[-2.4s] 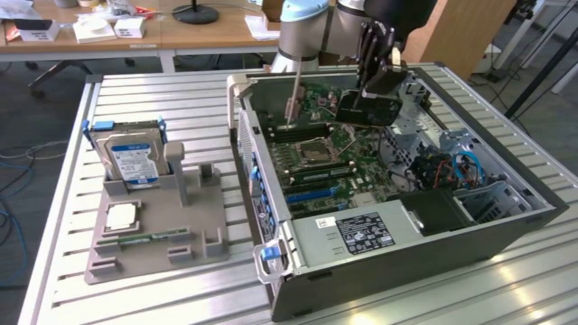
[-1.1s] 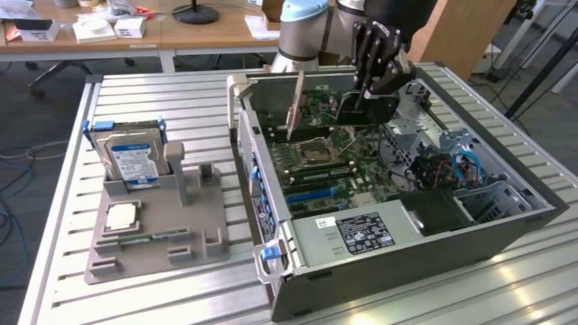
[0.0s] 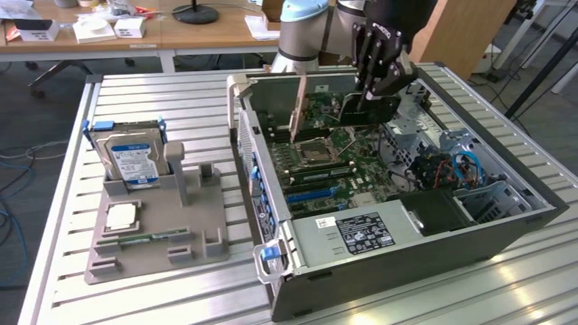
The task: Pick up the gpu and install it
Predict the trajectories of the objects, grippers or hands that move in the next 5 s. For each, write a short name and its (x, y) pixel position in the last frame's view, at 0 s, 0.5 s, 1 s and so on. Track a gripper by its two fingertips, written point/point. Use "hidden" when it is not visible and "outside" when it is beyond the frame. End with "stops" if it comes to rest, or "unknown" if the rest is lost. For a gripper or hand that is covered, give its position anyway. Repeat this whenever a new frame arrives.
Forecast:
green graphics card with black heatsink: (345, 110) (345, 111) (344, 115) (342, 120) (341, 124) (340, 128) (339, 133) (338, 137) (337, 140) (336, 144) (335, 147)
gripper: (357, 104)/(361, 111) (357, 104)/(362, 111) (356, 108)/(361, 115) (355, 113)/(359, 120) (353, 117)/(358, 124) (352, 121)/(356, 128) (351, 125)/(355, 132) (349, 129)/(353, 137) (348, 134)/(352, 141) (347, 137)/(351, 145) (346, 141)/(349, 148)

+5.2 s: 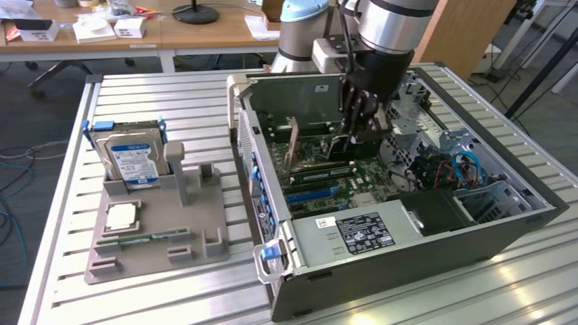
green graphics card with black heatsink: (334, 149) (334, 151) (333, 153) (333, 155) (332, 157) (331, 159) (331, 160) (331, 161) stops
gripper: (345, 143)/(349, 150) (344, 146)/(348, 153) (344, 147)/(348, 154) (343, 148)/(347, 155) (342, 151)/(346, 158) (342, 154)/(345, 161) (341, 156)/(344, 163) stops

